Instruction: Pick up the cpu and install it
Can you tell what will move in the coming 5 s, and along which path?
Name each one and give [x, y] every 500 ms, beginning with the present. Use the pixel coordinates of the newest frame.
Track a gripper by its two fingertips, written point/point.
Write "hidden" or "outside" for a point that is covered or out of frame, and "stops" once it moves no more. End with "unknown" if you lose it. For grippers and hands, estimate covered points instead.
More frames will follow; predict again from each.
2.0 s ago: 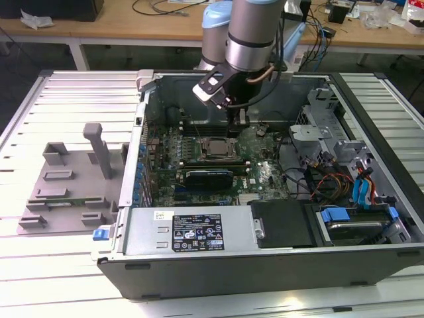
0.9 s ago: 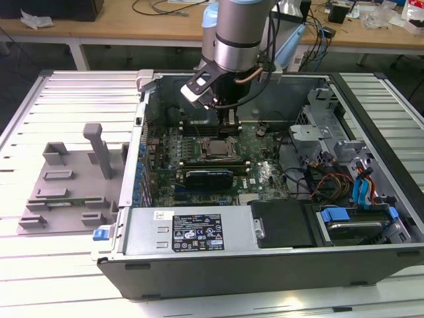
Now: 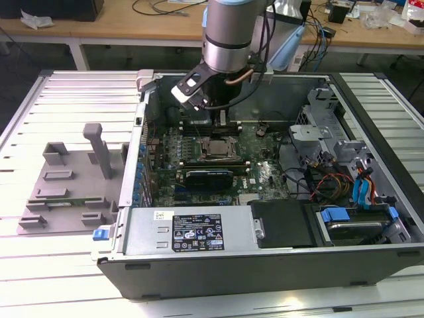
hooked metal socket lever: [205, 149] [205, 149] [206, 150] [209, 151] [211, 152] [213, 154] stops
gripper: [215, 147]/[215, 146] [212, 149]/[212, 149] [210, 153]/[210, 153] [210, 157]/[210, 156] [211, 157]/[211, 157] [217, 157]/[217, 157] [220, 155]/[220, 155] [221, 151]/[221, 150] [222, 148]/[221, 148] [222, 145]/[222, 145] [222, 140]/[222, 140]

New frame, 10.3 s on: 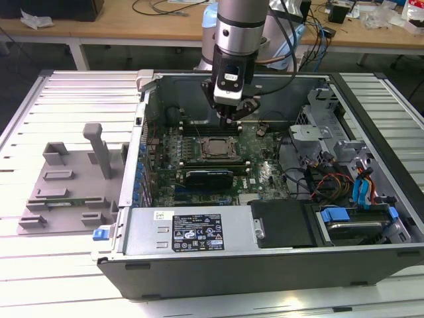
gripper: [224, 138]/[224, 138] [224, 138]/[224, 138] [225, 139]/[224, 138] [225, 139]/[225, 138] [225, 138]/[225, 138] [226, 138]/[225, 138] [226, 138]/[226, 138] [226, 138]/[226, 138] [226, 138]/[226, 138] [216, 138]/[216, 138] [212, 138]/[211, 138]

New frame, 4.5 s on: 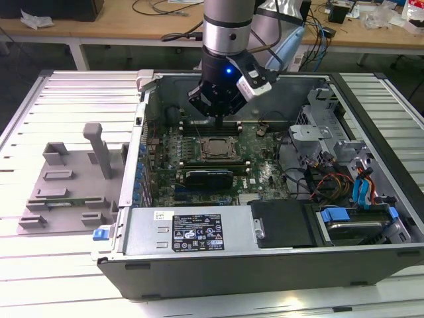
gripper: [216, 138]/[216, 138] [212, 138]/[211, 138] [207, 138]/[207, 138] [206, 138]/[206, 138] [205, 138]/[205, 138] [203, 138]/[203, 138] [201, 138]/[201, 138] [200, 138]/[200, 138] [199, 137]/[198, 137] [192, 135]/[192, 135] [186, 130]/[186, 130]

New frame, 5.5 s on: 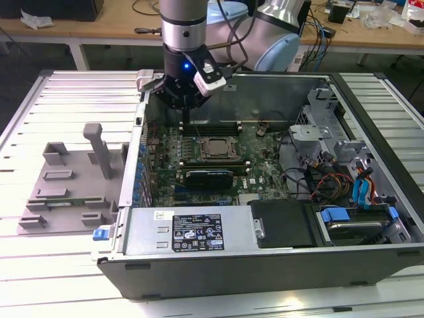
thin metal socket locking lever: [197, 130] [197, 130] [197, 130] [199, 129] [202, 128] [205, 128] [211, 130] stops
gripper: [186, 130]/[186, 130] [186, 128]/[186, 128] [187, 128]/[187, 128] [193, 128]/[193, 128] [197, 128]/[197, 128] [201, 128]/[201, 128] [205, 128]/[205, 128] [209, 128]/[208, 128] [208, 130]/[208, 130] [208, 134]/[208, 134] [208, 138]/[207, 138]

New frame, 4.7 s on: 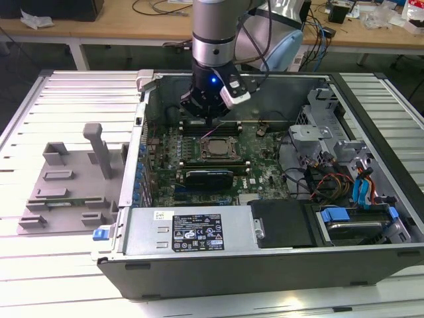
thin metal socket locking lever: [213, 131] [213, 131] [214, 132] [215, 134] [216, 135] [216, 136] stops
gripper: [208, 136]/[208, 136] [208, 138]/[207, 138] [209, 139]/[209, 139] [212, 141]/[212, 141] [216, 142]/[215, 142] [219, 143]/[219, 143] [220, 143]/[220, 143] [221, 144]/[221, 144] stops

